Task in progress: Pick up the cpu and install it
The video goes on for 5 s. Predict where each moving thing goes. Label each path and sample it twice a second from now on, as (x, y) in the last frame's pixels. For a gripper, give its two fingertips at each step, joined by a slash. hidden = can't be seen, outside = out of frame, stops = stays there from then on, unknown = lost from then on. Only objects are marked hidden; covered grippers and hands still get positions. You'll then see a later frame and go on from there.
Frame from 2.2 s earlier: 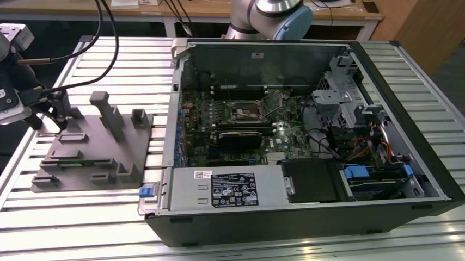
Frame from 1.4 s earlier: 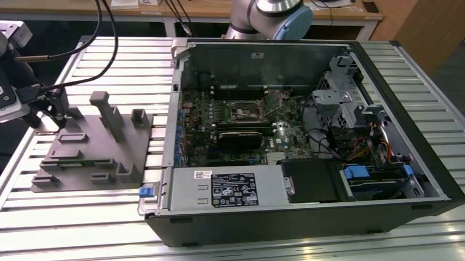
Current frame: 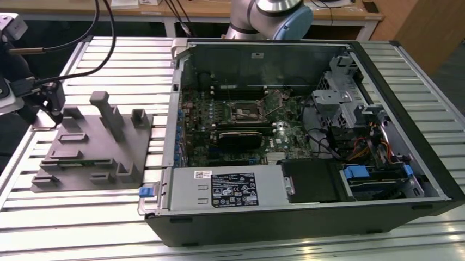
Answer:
silver square CPU: (45, 120) (43, 119) (41, 117) (40, 116) (38, 114) (36, 112) (34, 110) (32, 108) (29, 106) (26, 102) (23, 99)
gripper: (64, 125)/(41, 125) (63, 124)/(40, 124) (62, 122)/(39, 122) (60, 121)/(37, 121) (59, 119)/(36, 119) (57, 117)/(34, 117) (56, 115)/(32, 115) (54, 113)/(30, 113) (53, 111)/(29, 111) (51, 109)/(26, 108) (48, 106)/(24, 106)

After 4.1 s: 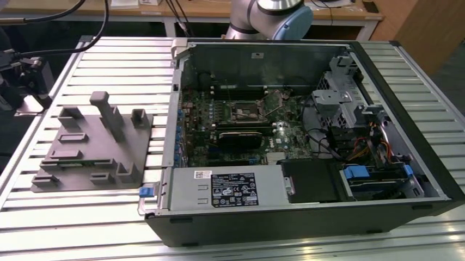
silver square CPU: (29, 105) (26, 102) (22, 98) (19, 94) (16, 91) (12, 86) (9, 80) (5, 75) (6, 73) (9, 73) (13, 73)
gripper: (52, 111)/(28, 111) (50, 108)/(26, 108) (48, 105)/(23, 105) (45, 101)/(20, 101) (42, 97)/(16, 97) (38, 92)/(11, 91) (34, 87)/(7, 86) (30, 82)/(3, 81) (31, 81)/(4, 80) (36, 81)/(9, 80) (41, 81)/(13, 80)

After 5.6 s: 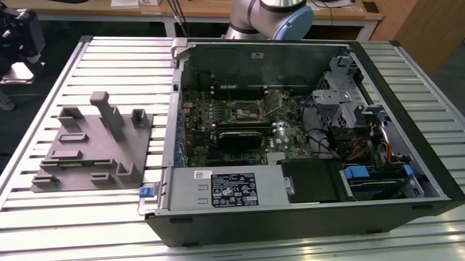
silver square CPU: (17, 73) (21, 73) (24, 73) (28, 73) (30, 73) (32, 73) (35, 73) (38, 73) (41, 73) (45, 73) (49, 73)
gripper: (45, 80)/(17, 80) (48, 80)/(20, 80) (51, 80)/(24, 80) (54, 80)/(27, 80) (56, 80)/(29, 80) (58, 80)/(31, 80) (60, 80)/(33, 80) (63, 80)/(36, 80) (66, 80)/(39, 80) (69, 80)/(42, 80) (73, 80)/(46, 80)

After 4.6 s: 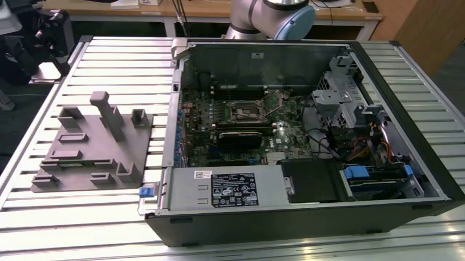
silver square CPU: (46, 73) (50, 73) (53, 73) (57, 73) (60, 73) (62, 73) (67, 73) (71, 72) (75, 72) (81, 72) (85, 71)
gripper: (70, 80)/(43, 80) (74, 80)/(47, 80) (78, 80)/(51, 80) (81, 80)/(54, 79) (83, 80)/(56, 79) (86, 80)/(59, 79) (89, 80)/(62, 79) (93, 80)/(66, 79) (98, 80)/(71, 79) (102, 79)/(75, 79) (106, 79)/(80, 79)

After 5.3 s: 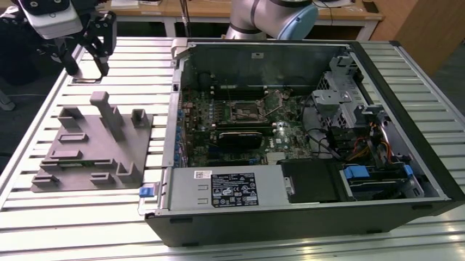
silver square CPU: (87, 71) (92, 71) (97, 71) (103, 71) (108, 70) (114, 70) (119, 70) (126, 69) (133, 69) (140, 68) (148, 68)
gripper: (109, 79)/(82, 79) (113, 79)/(87, 79) (119, 79)/(92, 79) (125, 79)/(98, 79) (130, 79)/(104, 78) (135, 78)/(109, 78) (139, 76)/(113, 76) (145, 76)/(119, 75) (151, 75)/(126, 75) (158, 75)/(133, 74) (165, 75)/(140, 74)

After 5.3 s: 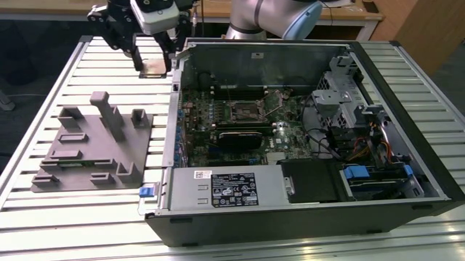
silver square CPU: (153, 67) (168, 66) (181, 65) (188, 65) (195, 64) (202, 64) (209, 64) (215, 63) (222, 63) (229, 62) (233, 62)
gripper: (170, 74)/(145, 74) (177, 74)/(152, 74) (196, 70)/(172, 70) (203, 69)/(179, 69) (208, 70)/(184, 69) (216, 69)/(192, 69) (221, 69)/(198, 68) (228, 68)/(205, 68) (235, 68)/(212, 68) (241, 68)/(218, 67) (246, 67)/(223, 67)

